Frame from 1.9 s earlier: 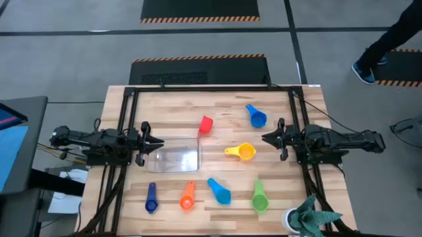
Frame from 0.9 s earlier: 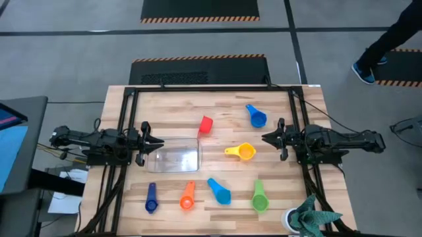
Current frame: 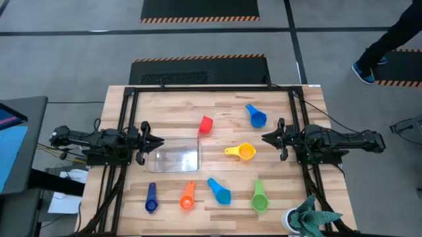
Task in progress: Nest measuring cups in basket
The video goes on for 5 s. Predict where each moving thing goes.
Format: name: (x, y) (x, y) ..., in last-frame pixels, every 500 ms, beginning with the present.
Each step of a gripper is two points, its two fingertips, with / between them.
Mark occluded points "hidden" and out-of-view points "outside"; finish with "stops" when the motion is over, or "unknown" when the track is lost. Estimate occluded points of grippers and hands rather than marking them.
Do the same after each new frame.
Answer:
red measuring cup: (205, 126) (205, 126) (205, 126) (205, 126) (205, 126) (205, 126) (205, 126) (208, 128) (214, 132) (219, 135) (220, 135)
robot's left gripper: (164, 141)/(164, 144) (162, 127)/(162, 128) (150, 111)/(150, 113) (147, 102)/(148, 104) (159, 104)/(160, 106) (161, 108)/(162, 109) (179, 109)/(179, 109) (196, 120)/(196, 120) (212, 118)/(212, 118) (187, 120)/(187, 120) (171, 125)/(171, 125)
robot's right gripper: (262, 139)/(261, 136) (263, 137)/(262, 135) (286, 114)/(285, 111) (266, 90)/(268, 87) (221, 93)/(222, 89) (202, 107)/(201, 103) (220, 110)/(221, 107) (255, 98)/(257, 95) (272, 104)/(275, 101) (269, 107)/(272, 105) (259, 106)/(262, 103)

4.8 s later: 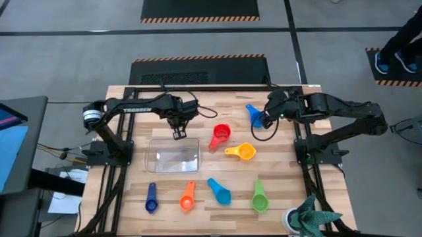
red measuring cup: (220, 135) (220, 135) (220, 135) (220, 135) (219, 135) (206, 127) (184, 124) (175, 139) (174, 145) (175, 149) (178, 152)
robot's left gripper: (177, 123)/(177, 123) (167, 127)/(167, 127) (166, 122)/(166, 122) (167, 124)/(167, 124) (166, 124)/(166, 124) (160, 117)/(160, 117) (153, 109)/(153, 109) (156, 109)/(156, 109) (157, 111)/(157, 111) stops
robot's right gripper: (264, 105)/(267, 103) (242, 116)/(243, 112) (228, 133)/(227, 129) (223, 142)/(221, 134) (225, 145)/(223, 138) (217, 134)/(217, 133) (179, 131)/(179, 131) (173, 152)/(173, 152) (176, 163)/(176, 163) (175, 160)/(175, 160) (179, 162)/(180, 161)

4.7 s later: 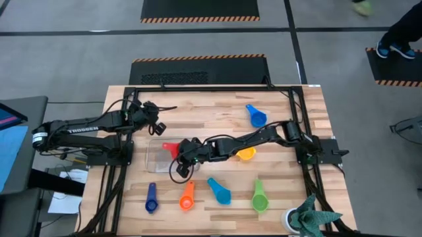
red measuring cup: (175, 150) (180, 153) (179, 157) stops
robot's left gripper: (158, 113)/(158, 113) (159, 114)/(159, 114) (159, 114)/(159, 114) (159, 114)/(159, 114) (162, 119)/(162, 119) (174, 117)/(174, 117) (184, 113)/(184, 113) (192, 113)/(192, 113) stops
robot's right gripper: (175, 160)/(176, 159) (179, 163)/(180, 161) (178, 163)/(181, 158) (170, 158)/(173, 152) (214, 129)/(217, 125) (250, 113)/(253, 111) (264, 118)/(267, 116) (265, 119)/(269, 119) (258, 119)/(263, 118) (261, 118)/(268, 117) (257, 122)/(262, 121)

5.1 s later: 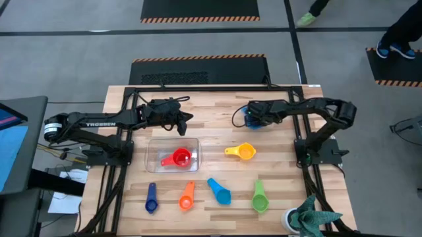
royal blue measuring cup: (253, 118) (245, 101) (247, 87) (228, 85) (198, 93) (176, 118) (170, 143) (170, 157) (174, 156) stops
robot's left gripper: (193, 116)/(193, 116) (192, 116)/(192, 116) (173, 113)/(173, 113) (157, 111)/(157, 111) (153, 111)/(153, 111) (136, 97)/(136, 97) (133, 94)/(133, 94) (134, 95)/(134, 95) stops
robot's right gripper: (257, 121)/(259, 121) (248, 101)/(248, 101) (246, 84)/(246, 84) (226, 80)/(226, 80) (197, 81)/(197, 81) (176, 116)/(176, 116) (171, 137)/(171, 137) (174, 149)/(174, 149) (180, 146)/(180, 146) (179, 150)/(179, 149) (178, 151)/(179, 147)

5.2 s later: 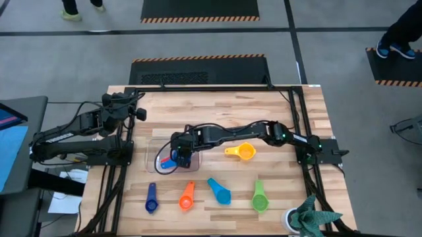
robot's left gripper: (136, 96)/(136, 96) (136, 96)/(136, 96) (147, 106)/(147, 106) (174, 135)/(174, 135) (177, 161)/(177, 161) (177, 172)/(177, 172) (175, 171)/(175, 171) (169, 167)/(169, 167) (165, 162)/(165, 162) (154, 145)/(154, 145) (148, 125)/(148, 125)
robot's right gripper: (178, 152)/(179, 147) (178, 153)/(180, 145) (180, 145)/(181, 139) (229, 101)/(232, 98) (237, 98)/(239, 95) (235, 98)/(237, 96) (235, 99)/(237, 96) (235, 99)/(237, 96) (235, 99)/(237, 96) (234, 112)/(236, 109) (263, 125)/(265, 123)

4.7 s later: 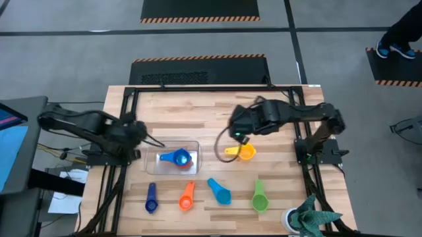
yellow measuring cup: (242, 151) (242, 151) (242, 151) (242, 151) (238, 149) (224, 133) (194, 130) (177, 139) (174, 147) (172, 154) (174, 156)
robot's left gripper: (146, 138)/(146, 138) (155, 118)/(155, 118) (168, 116)/(168, 116) (177, 119)/(177, 119) (175, 118)/(175, 118) (154, 108)/(154, 108) (144, 106)/(144, 106) (141, 103)/(141, 103) stops
robot's right gripper: (245, 117)/(247, 114) (258, 132)/(260, 131) (248, 138)/(253, 134) (247, 151)/(252, 145) (242, 149)/(242, 148) (228, 130)/(228, 130) (194, 123)/(194, 123) (173, 142)/(173, 142) (177, 153)/(178, 153) (180, 151)/(180, 150) (183, 151)/(183, 151)

